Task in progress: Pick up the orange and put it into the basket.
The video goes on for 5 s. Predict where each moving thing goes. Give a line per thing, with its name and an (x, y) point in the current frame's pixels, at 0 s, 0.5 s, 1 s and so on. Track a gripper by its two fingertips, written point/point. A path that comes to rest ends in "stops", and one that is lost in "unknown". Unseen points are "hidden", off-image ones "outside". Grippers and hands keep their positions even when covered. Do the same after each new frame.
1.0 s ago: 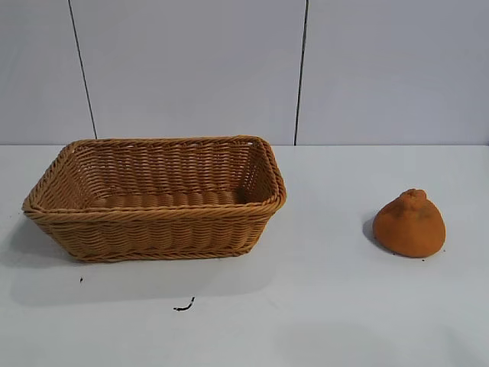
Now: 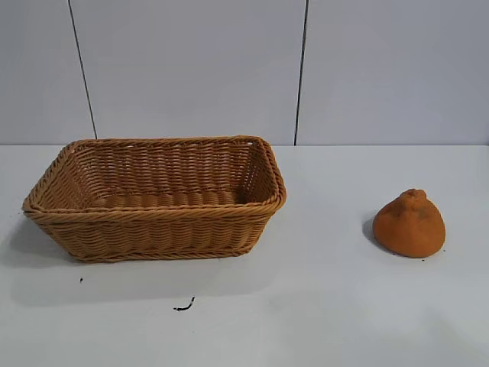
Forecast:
orange: (410, 225) (410, 225) (410, 225) (410, 225) (410, 219) (414, 172) (386, 73) (269, 77) (175, 135) (182, 194) (186, 201)
black robot gripper: outside outside outside (389, 196)/(464, 207) (396, 226)/(452, 230) (415, 179)/(437, 168) (385, 82)/(410, 70) (271, 90)/(295, 75) (179, 148)/(197, 137) (157, 184)/(213, 177) (164, 120)/(240, 113)

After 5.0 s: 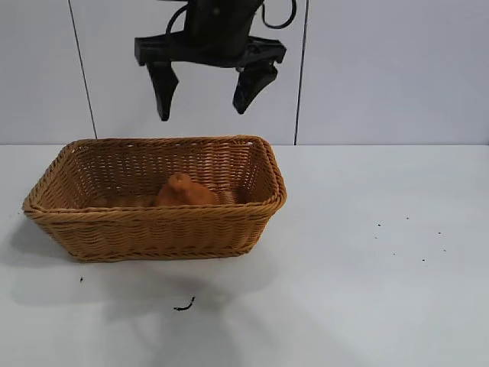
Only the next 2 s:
black robot gripper: (164, 120)/(240, 113) (293, 102)/(361, 101) (380, 114)/(451, 117) outside outside

